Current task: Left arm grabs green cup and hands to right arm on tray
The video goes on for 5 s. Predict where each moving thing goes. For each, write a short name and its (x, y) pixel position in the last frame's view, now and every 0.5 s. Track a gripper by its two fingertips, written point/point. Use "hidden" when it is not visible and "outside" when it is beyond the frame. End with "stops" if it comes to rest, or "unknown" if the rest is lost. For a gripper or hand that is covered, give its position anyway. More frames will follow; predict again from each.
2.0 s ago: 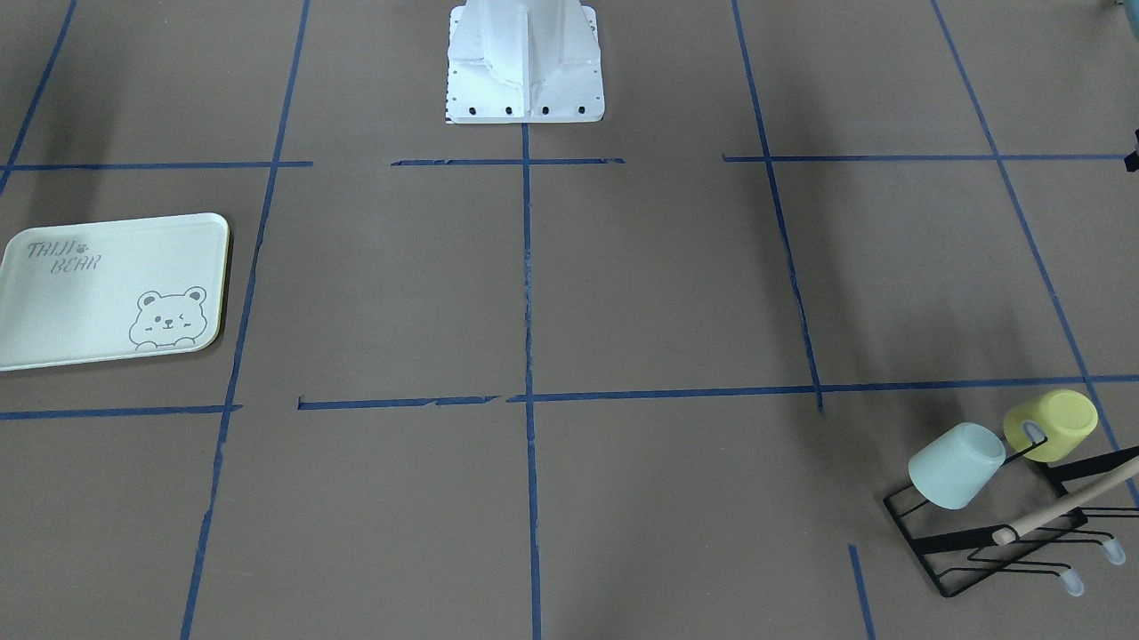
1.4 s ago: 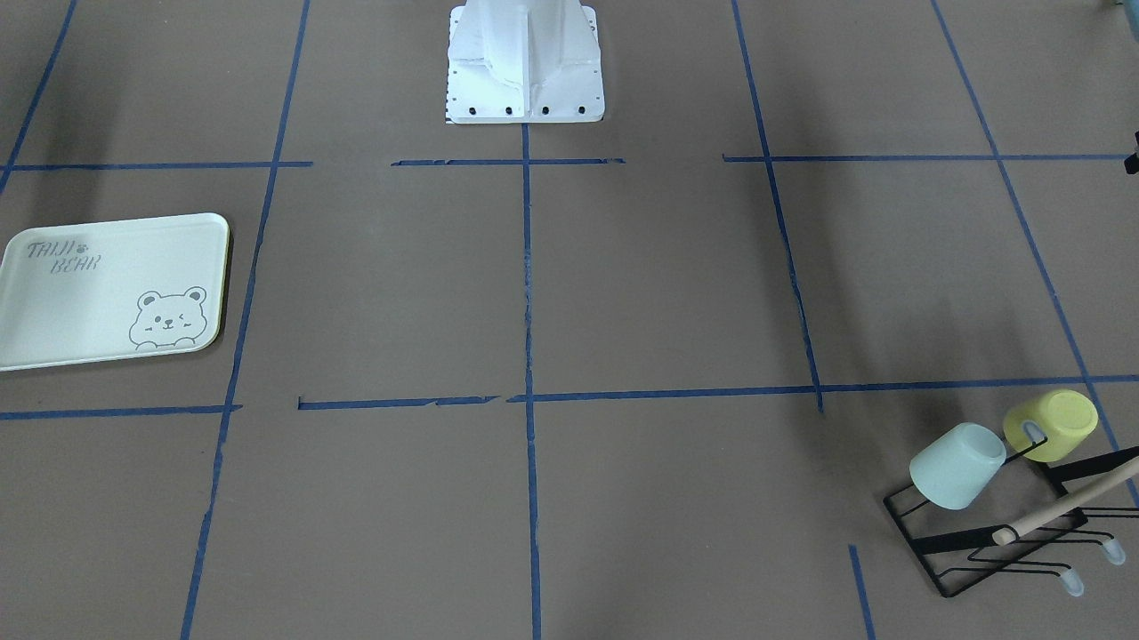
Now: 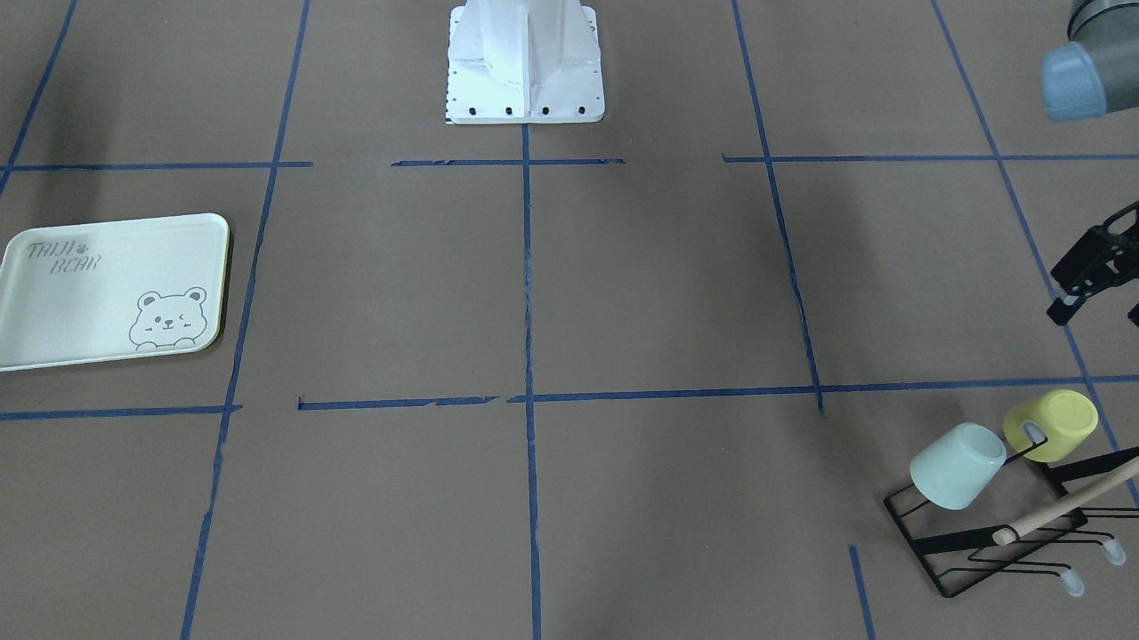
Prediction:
robot's left gripper: (1135, 325)/(1059, 321) (1084, 405)/(1010, 408) (1034, 443)/(963, 446) (1030, 456)/(961, 460) (1015, 455)/(948, 459) (1010, 454)/(943, 458) (1007, 454)/(940, 457) (1004, 454)/(937, 457) (1001, 456)/(940, 460) (996, 460)/(948, 463) (1023, 448)/(969, 447)

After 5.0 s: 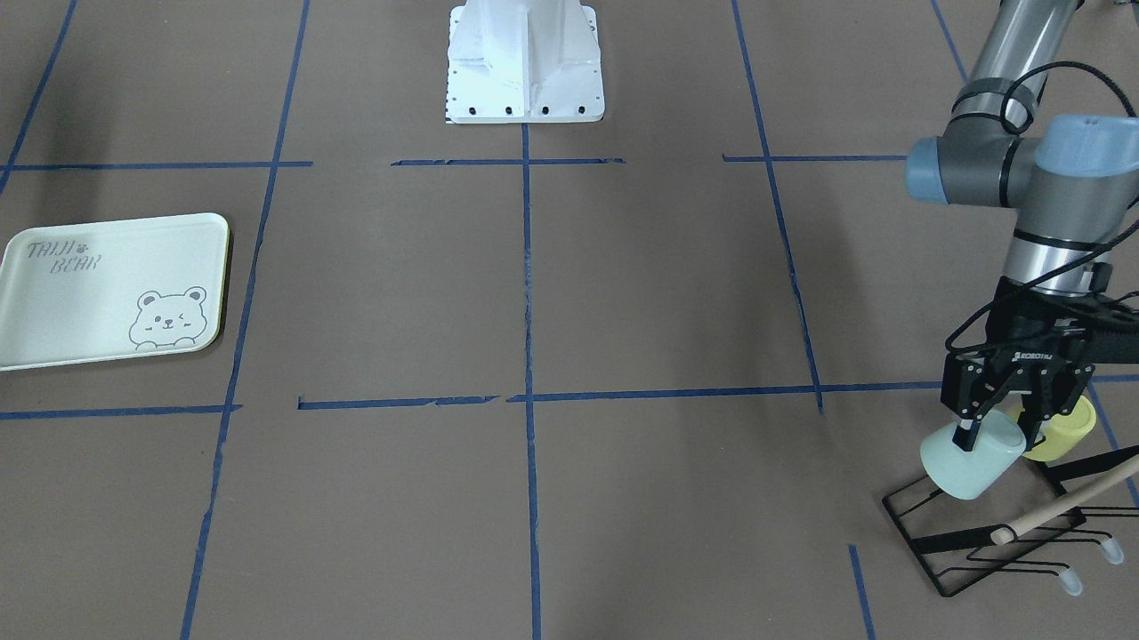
pale green cup: (972, 455) (923, 414) (874, 372) (819, 329) (730, 273) (642, 218) (587, 165) (559, 123) (538, 95) (518, 82) (497, 69)
robot's left gripper: (1017, 450)/(964, 449) (1102, 395)/(1039, 395) (1026, 364)/(974, 368) (844, 318)/(809, 315) (701, 252)/(674, 242) (652, 213)/(632, 199) (621, 176)/(606, 157) (589, 134)/(576, 108) (567, 115)/(553, 88) (537, 97)/(522, 70) (529, 93)/(513, 67)
robot's right gripper: outside outside outside outside outside (98, 170)/(62, 217) (236, 111)/(223, 175) (381, 25)/(386, 100) (434, 11)/(439, 81) (440, 11)/(444, 79) (449, 1)/(454, 73)

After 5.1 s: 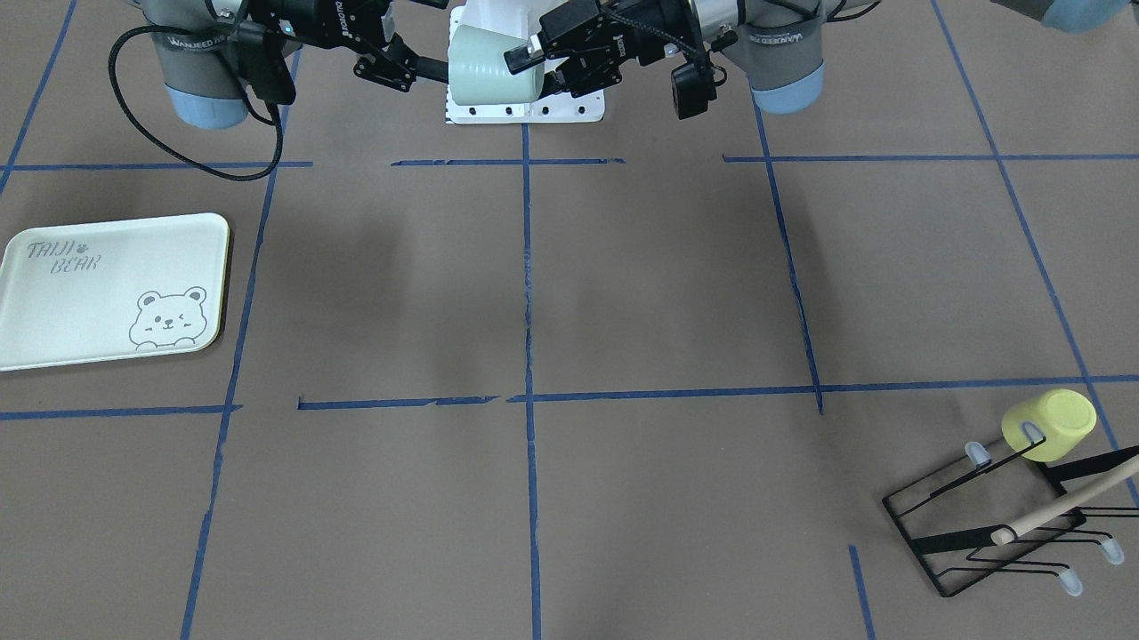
pale green cup: (493, 66) (479, 58) (475, 56) (473, 55) (473, 55) (473, 55) (473, 54) (464, 78) (408, 127) (283, 174) (158, 220)
robot's left gripper: (527, 91)/(510, 65) (511, 77)/(494, 50) (507, 74)/(489, 46) (508, 74)/(490, 47) (508, 74)/(491, 47) (508, 73)/(491, 46) (523, 85)/(500, 45) (550, 142)/(527, 109) (640, 274)/(606, 262) (792, 320)/(744, 317) (969, 327)/(908, 316)
robot's right gripper: (450, 1)/(455, 73) (453, 5)/(457, 76) (454, 3)/(458, 74) (454, 1)/(458, 69) (464, 15)/(466, 57) (470, 29)/(471, 44) (472, 32)/(472, 35) (472, 31)/(472, 34) (431, 127)/(430, 129) (342, 215)/(340, 216) (224, 233)/(221, 234)

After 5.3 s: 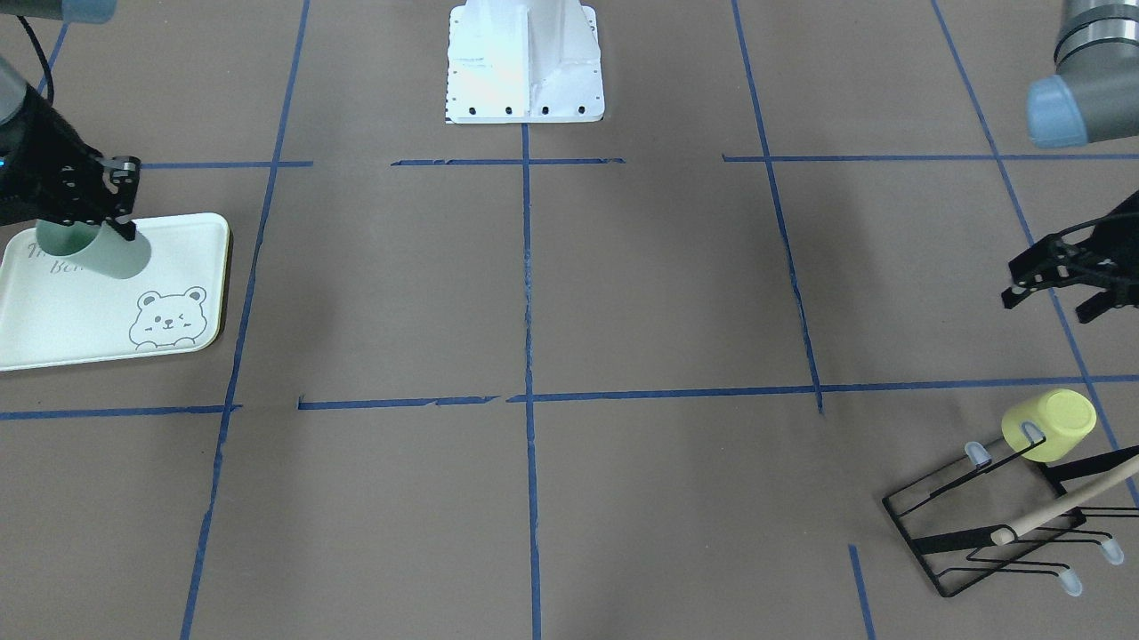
pale green cup: (94, 244) (61, 244) (28, 245) (5, 247) (39, 255) (72, 263) (94, 268) stops
robot's left gripper: (1070, 320)/(1001, 306) outside/(1129, 241) outside outside outside outside outside outside outside outside outside
robot's right gripper: (138, 234)/(135, 235) (3, 218)/outside outside (1, 236)/outside (69, 253)/(66, 254) (105, 257)/(101, 258) (131, 255)/(87, 260) (93, 236)/(18, 247) outside outside outside

